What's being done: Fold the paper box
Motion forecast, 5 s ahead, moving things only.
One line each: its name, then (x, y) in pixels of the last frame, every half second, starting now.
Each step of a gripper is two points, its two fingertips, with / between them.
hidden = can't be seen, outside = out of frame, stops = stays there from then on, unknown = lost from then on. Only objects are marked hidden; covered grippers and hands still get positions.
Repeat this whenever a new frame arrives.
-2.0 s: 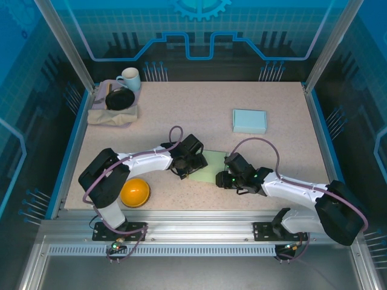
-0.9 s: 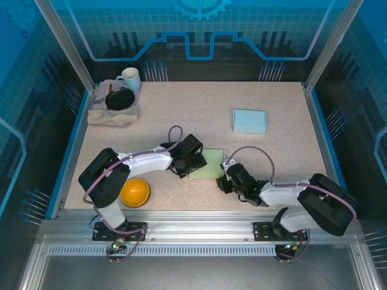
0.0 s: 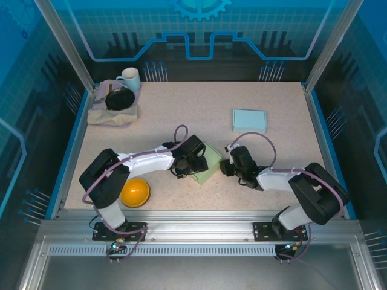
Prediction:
green paper box: (202, 163) (201, 164) (201, 166) (203, 166) (206, 166) (208, 166) (208, 166) (209, 166) (209, 168) (208, 167) (206, 165)
robot's left gripper: (187, 174)/(203, 169) (184, 168)/(202, 165) (186, 147)/(202, 147) (194, 149)/(208, 150) (200, 156)/(212, 157) (202, 155)/(214, 155) (186, 156)/(201, 153) (194, 169)/(209, 167) (191, 172)/(205, 169) (191, 167)/(205, 163) (175, 160)/(191, 155)
robot's right gripper: (223, 163)/(230, 161) (223, 162)/(230, 161) (228, 161)/(228, 161) (224, 165)/(224, 165) (223, 163)/(223, 163) (225, 159)/(225, 159) (233, 166)/(233, 166) (222, 183)/(222, 183) (212, 183)/(212, 183) (208, 188)/(208, 188) (225, 171)/(238, 170)

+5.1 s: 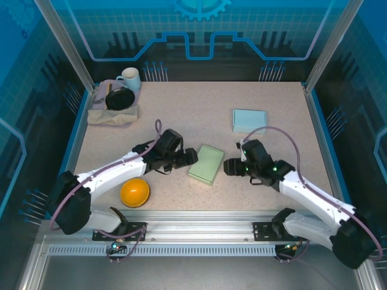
green paper box: (206, 164) (206, 164) (207, 164) (209, 163) (206, 141) (205, 127) stops
robot's left gripper: (178, 164)/(194, 159) (186, 179)/(201, 173) (189, 180)/(203, 173) (191, 174)/(203, 169) (189, 142)/(199, 137) (190, 118)/(201, 114) (182, 121)/(195, 116) (168, 121)/(185, 116) (140, 124)/(162, 122) (115, 142)/(135, 135) (124, 140)/(144, 138)
robot's right gripper: (227, 165)/(240, 164) (209, 151)/(221, 144) (208, 149)/(218, 143) (211, 148)/(221, 143) (213, 143)/(224, 142) (211, 128)/(222, 128) (209, 124)/(221, 123) (220, 123)/(236, 120) (245, 140)/(266, 138) (260, 142)/(281, 142) (255, 135)/(275, 134)

